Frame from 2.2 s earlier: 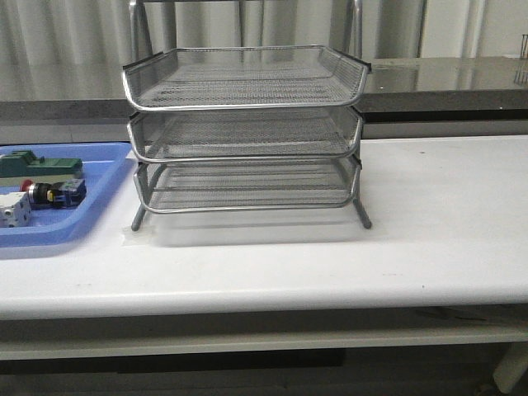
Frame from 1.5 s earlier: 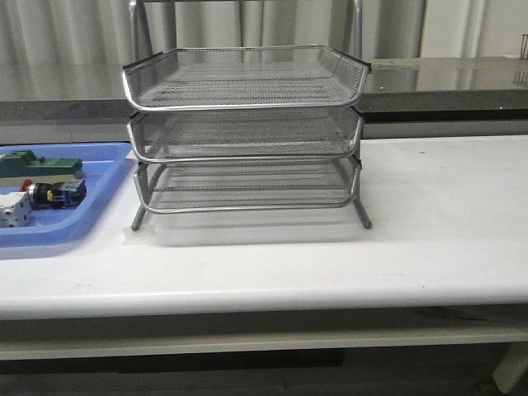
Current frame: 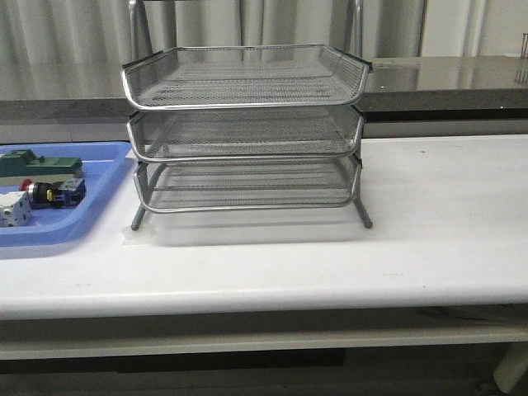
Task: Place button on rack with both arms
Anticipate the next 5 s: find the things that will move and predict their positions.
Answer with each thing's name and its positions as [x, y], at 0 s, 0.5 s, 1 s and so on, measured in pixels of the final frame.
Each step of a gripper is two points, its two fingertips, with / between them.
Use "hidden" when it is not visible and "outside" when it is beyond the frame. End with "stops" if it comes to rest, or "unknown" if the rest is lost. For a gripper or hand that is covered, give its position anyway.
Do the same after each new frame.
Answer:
silver mesh rack tray: [245, 133] [245, 133] [245, 133] [245, 133] [245, 133] [245, 133] [245, 133] [245, 133] [245, 132] [244, 135] [240, 145]
robot's right gripper: outside [508, 144]/[513, 147] [472, 122]/[505, 147] [393, 130]/[412, 158] [357, 149]/[372, 177] [343, 137]/[355, 164] [319, 142]/[332, 168] [320, 149]/[327, 163] [319, 146]/[325, 159] [318, 160]/[323, 172] [320, 185]/[324, 198]

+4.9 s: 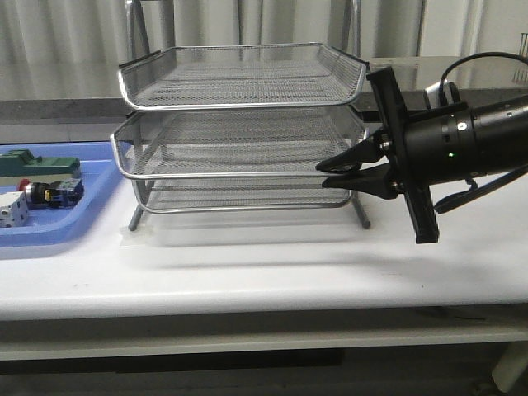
silver mesh rack tray: [241, 143] [238, 152] [238, 159] stops
robot's right gripper: [320, 180]/[324, 192] [323, 210]/[327, 223] [333, 217]/[337, 231] [332, 217]/[338, 234] [322, 214]/[339, 257] [346, 158]/[372, 203] outside outside outside stops

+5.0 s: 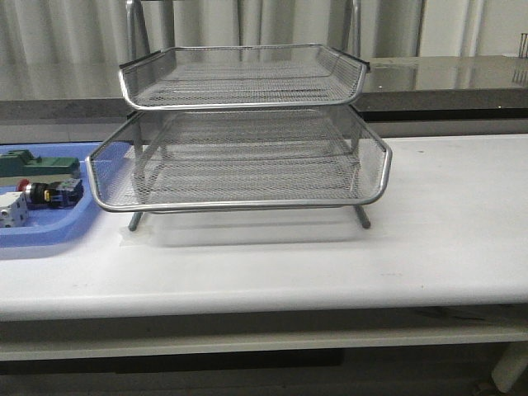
red-capped push button: [53, 193] [53, 193] [53, 193] [53, 193] [53, 193] [53, 193] [53, 193] [53, 193] [52, 193] [51, 186] [49, 152]
robot's left gripper: outside outside outside outside outside [5, 111]/[26, 139] [41, 159]/[53, 184] [53, 180]/[62, 205] [61, 190]/[71, 216] [65, 201]/[72, 219] [64, 184]/[68, 195]

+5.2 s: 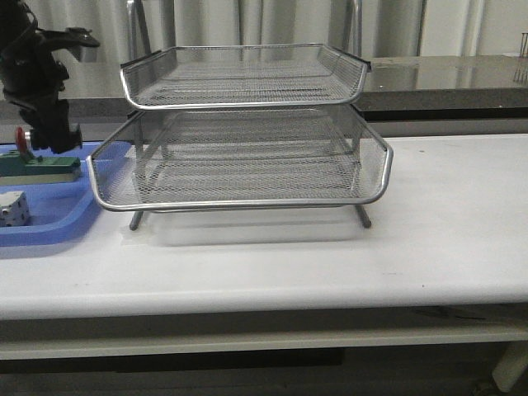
red-capped push button: [49, 139] [9, 33] hidden hidden [180, 40] [231, 138] [231, 160] [231, 166] stops
robot's left gripper: [62, 152]/[68, 163] [16, 45]/[29, 55] outside outside [243, 64]/[252, 75] [261, 149]/[268, 164] [261, 156]/[270, 175] [255, 156]/[266, 180] [223, 34]/[241, 53] outside outside

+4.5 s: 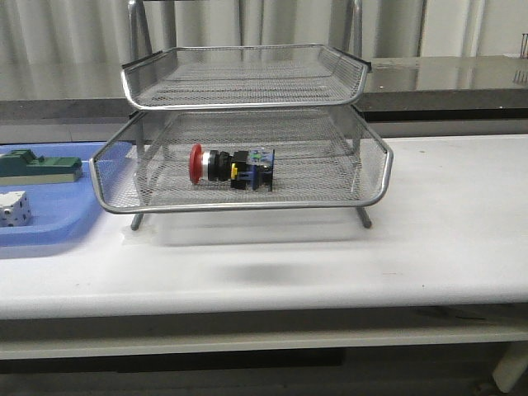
robot's right gripper: outside outside outside outside outside outside outside [506, 121]/[506, 121] [413, 186]/[413, 186] [343, 244]/[343, 244] [320, 272]/[320, 272]

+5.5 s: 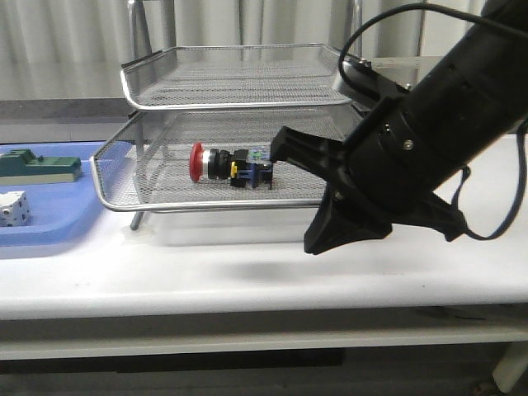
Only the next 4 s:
red-capped push button: [232, 165] [235, 151] [238, 140] [239, 136] stops
silver mesh rack tray: [242, 158] [243, 147] [244, 138] stops
robot's right gripper: [312, 244]/[312, 244] [278, 210]/[278, 210] [275, 186]/[275, 186] [282, 171]/[282, 171] [272, 184]/[272, 184] [299, 150]/[299, 150] [393, 111]/[393, 111] [468, 27]/[468, 27] [474, 19]/[474, 19]

